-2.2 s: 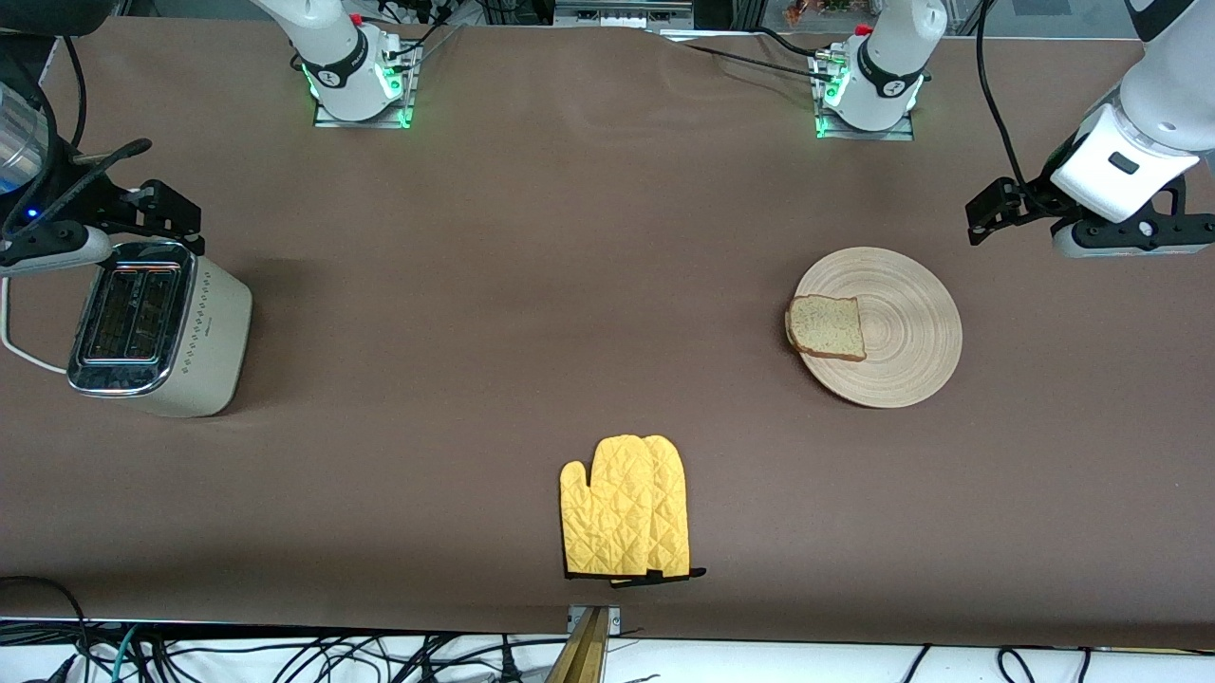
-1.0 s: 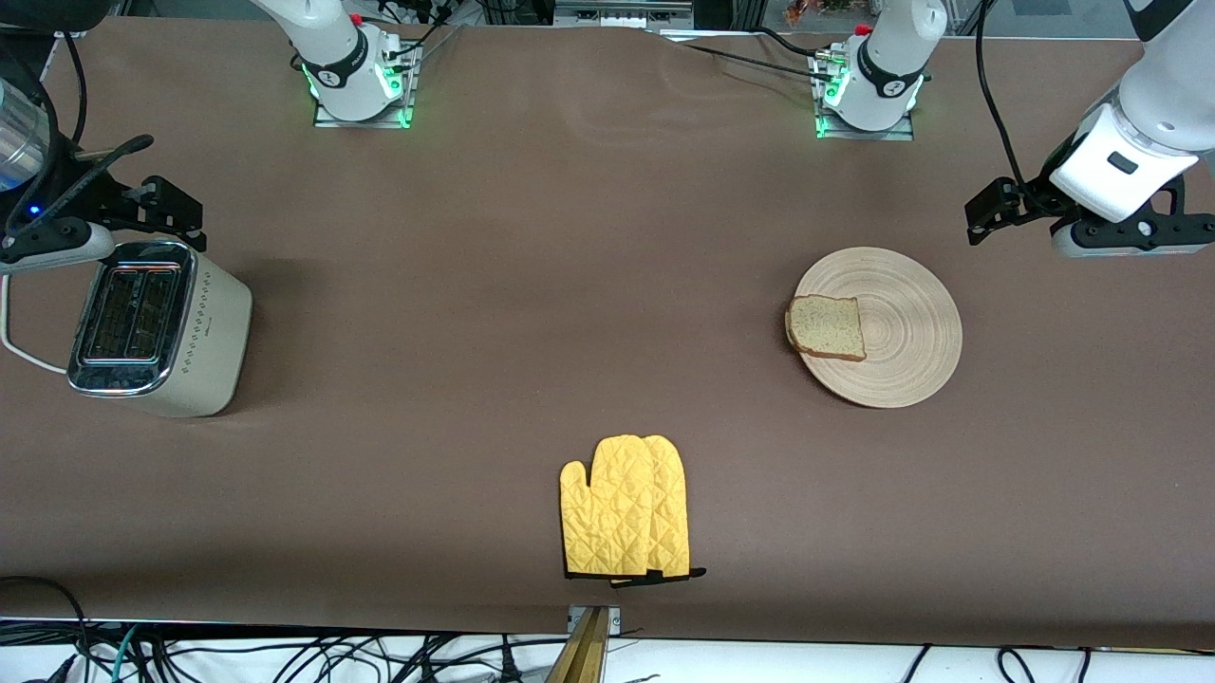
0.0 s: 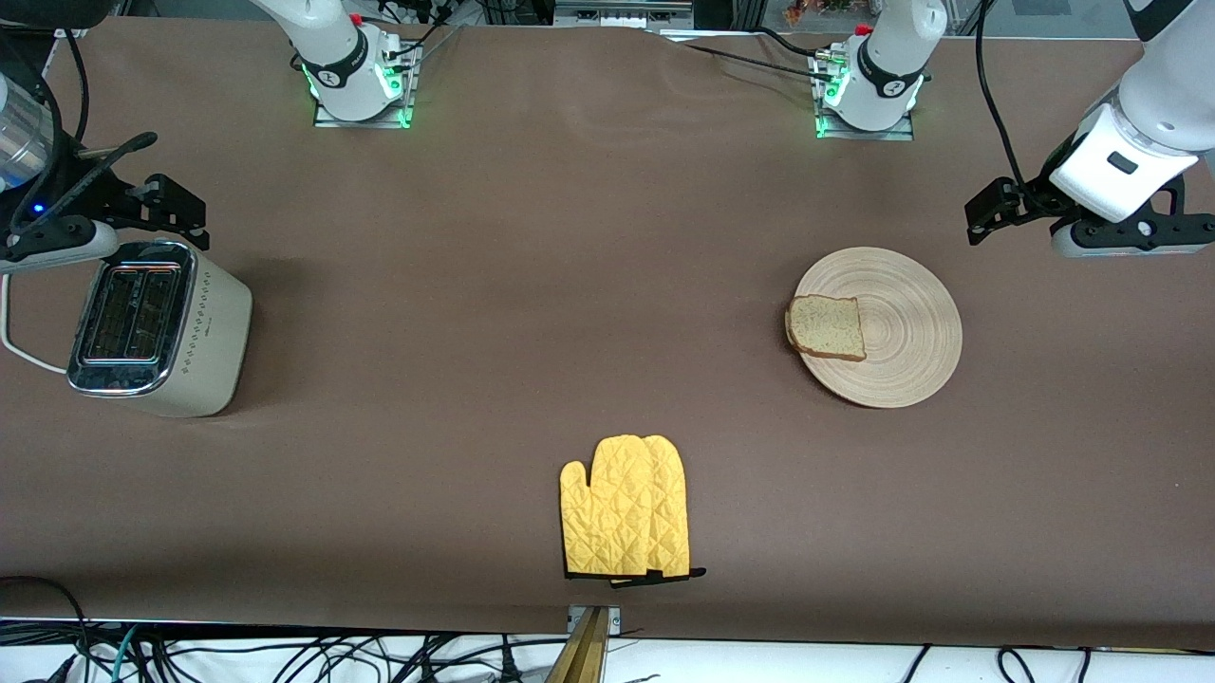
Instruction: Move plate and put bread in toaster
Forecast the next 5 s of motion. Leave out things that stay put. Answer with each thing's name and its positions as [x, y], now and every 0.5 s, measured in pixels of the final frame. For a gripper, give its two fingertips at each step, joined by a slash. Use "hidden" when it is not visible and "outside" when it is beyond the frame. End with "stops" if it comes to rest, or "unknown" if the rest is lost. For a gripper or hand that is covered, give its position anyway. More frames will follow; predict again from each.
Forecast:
robot's left gripper: [976, 236]/[1052, 233] [976, 236]/[1052, 233] [976, 235]/[1052, 233] [976, 235]/[1053, 233] [976, 235]/[1053, 233] [975, 235]/[1052, 233] [975, 235]/[1052, 233] [974, 235]/[1052, 233] [979, 239]/[1055, 236] [989, 242]/[1063, 238] [1030, 258]/[1095, 265]

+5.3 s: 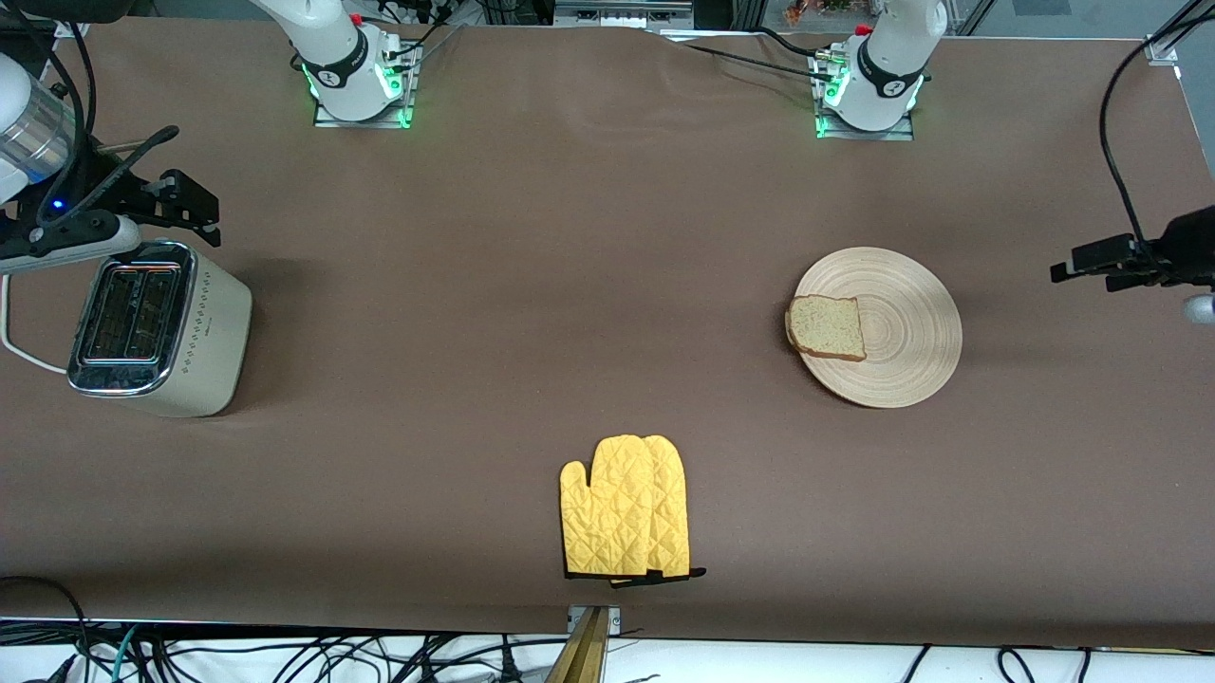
round wooden plate: [877, 326] [877, 326] [877, 326] [877, 326] [877, 326] [876, 326] [875, 326] [877, 328] [864, 322] [777, 314] [675, 306]
slice of bread: [826, 326] [826, 326] [826, 326] [826, 326] [826, 326] [825, 326] [824, 326] [830, 334] [817, 326] [729, 315] [626, 303]
robot's left gripper: [1057, 274]/[1108, 282] [1057, 300]/[1075, 319] [1040, 322]/[1047, 341] [1027, 333]/[1030, 349] [1012, 338]/[1012, 351] [960, 333]/[957, 345] [934, 326]/[932, 333] [932, 331]/[932, 332] [926, 331]/[925, 332] [847, 332]/[847, 334] [727, 326]/[727, 328]

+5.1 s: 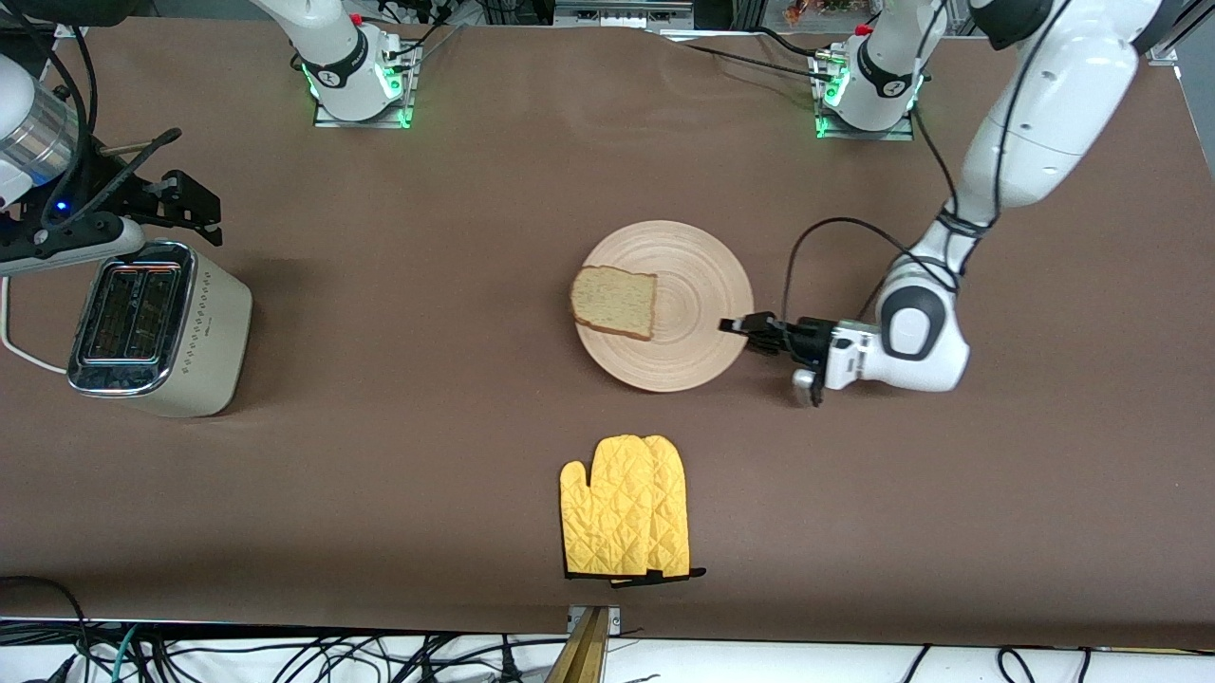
round wooden plate: [664, 305] [631, 305] stops
slice of bread: [615, 302] [581, 303] stops
robot's left gripper: [716, 324]/[717, 326] [676, 321]/[677, 323] [677, 323]/[681, 327] [723, 332]/[739, 354] [830, 316]/[860, 347] [919, 275]/[972, 308] [972, 247]/[1050, 274] [973, 230]/[1052, 239] [965, 214]/[1044, 222] [991, 222]/[1070, 227] [987, 227]/[1066, 233]
robot's right gripper: [135, 255]/[215, 240] [137, 256]/[217, 240] [165, 262]/[241, 245] [293, 288]/[355, 272] [420, 317]/[473, 310] [485, 320]/[531, 316] [498, 310]/[541, 307] [507, 306]/[548, 307] [525, 307]/[555, 307] [534, 308]/[552, 308] [536, 309]/[551, 309]

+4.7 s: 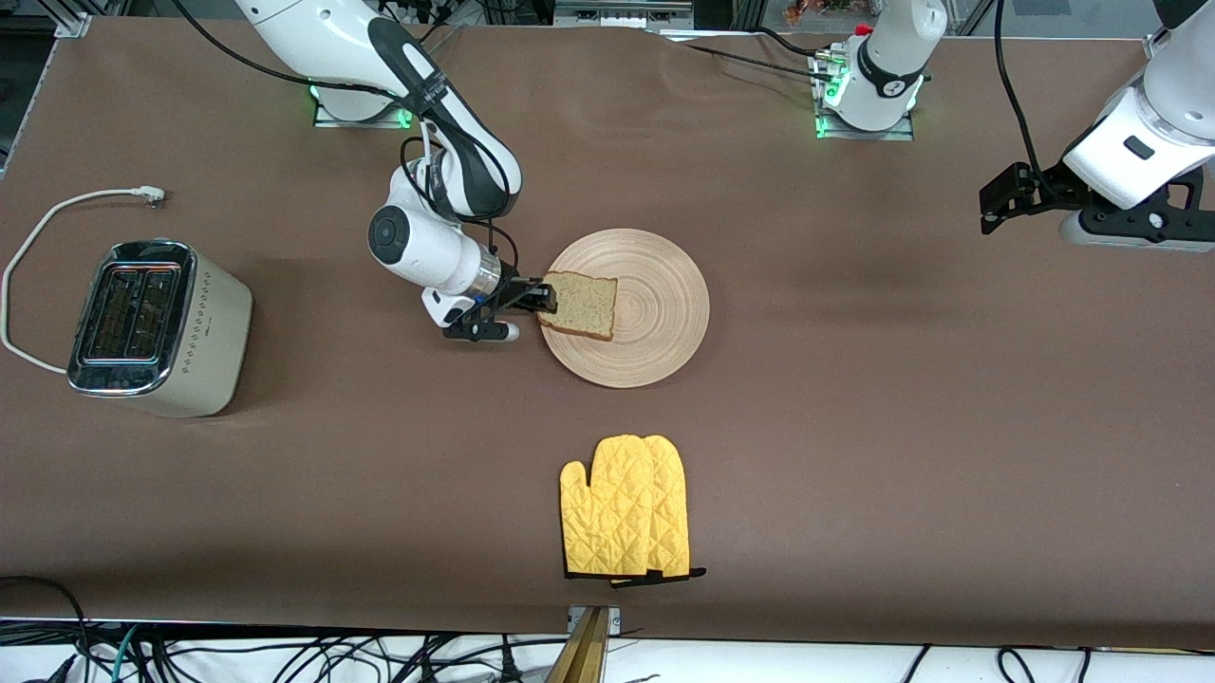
slice of bread: [577, 304] [577, 305] [568, 305] [475, 294] [351, 302] [259, 303] [184, 297] [109, 291] [103, 292] [108, 295] [113, 297]
robot's right gripper: [535, 308]/[553, 308] [539, 308]/[550, 308] [536, 305]/[539, 305] [457, 295]/[460, 295] [315, 304]/[320, 304] [193, 313]/[198, 312] [96, 299]/[102, 298] [57, 290]/[63, 291] [66, 294]/[72, 295] [71, 295]/[76, 295] [75, 298]/[81, 298]

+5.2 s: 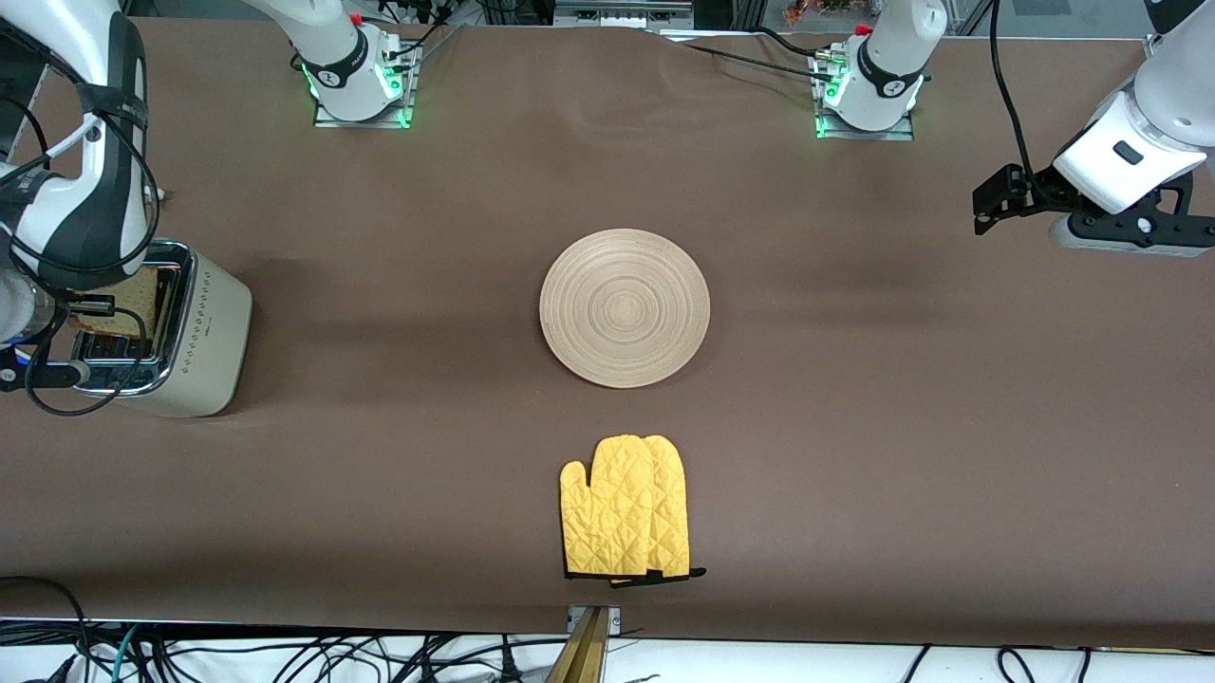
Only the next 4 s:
slice of bread: [116, 298] [128, 306] [140, 314] stops
robot's right gripper: [77, 302]/[83, 303] [82, 316]/[88, 316] [94, 325]/[137, 327] [142, 324]/[219, 317] [157, 266]/[231, 253] [169, 266]/[242, 252] [180, 257]/[252, 244] [169, 245]/[242, 233] [168, 247]/[241, 235]

